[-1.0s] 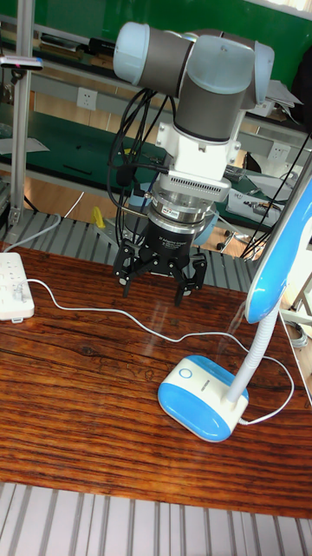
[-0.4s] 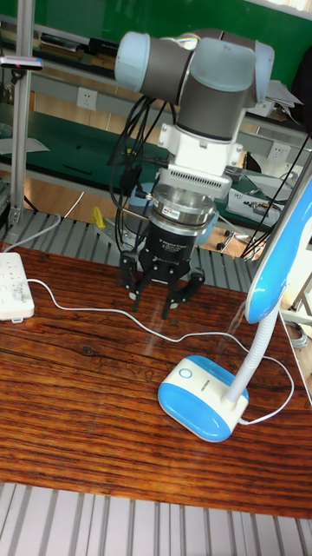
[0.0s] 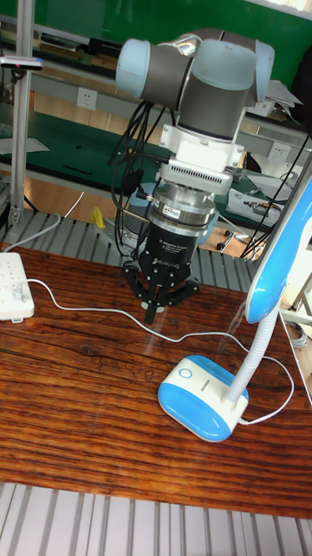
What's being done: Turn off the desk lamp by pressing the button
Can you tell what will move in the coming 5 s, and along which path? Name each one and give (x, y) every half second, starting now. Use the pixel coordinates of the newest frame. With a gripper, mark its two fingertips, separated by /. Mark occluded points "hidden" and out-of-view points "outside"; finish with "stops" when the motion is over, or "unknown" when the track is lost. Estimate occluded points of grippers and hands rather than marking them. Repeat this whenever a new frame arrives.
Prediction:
black two-finger gripper: (146, 322)/(150, 323) (154, 325)/(158, 326) (165, 330)/(169, 330) (180, 337)/(185, 338) (180, 341)/(185, 341) (177, 344)/(181, 344) (171, 340)/(175, 341) (169, 336)/(172, 336) (169, 341)/(173, 341) (174, 343)/(178, 344) (179, 346)/(183, 346)

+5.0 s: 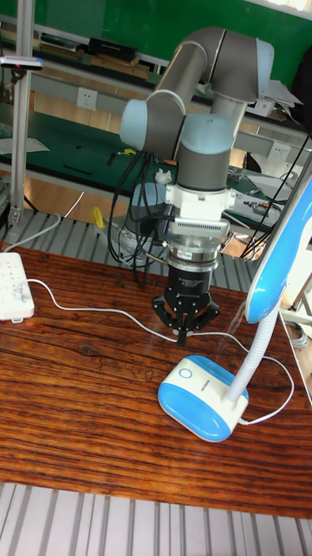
black two-finger gripper: (179, 346)/(183, 346) (181, 352)/(185, 352) (182, 358)/(186, 358) (183, 364)/(187, 364) (184, 369)/(188, 370) (184, 374)/(188, 374) (184, 375)/(188, 375) (183, 370)/(186, 371) (177, 362)/(181, 362) (160, 350)/(164, 350) (155, 349)/(159, 350)

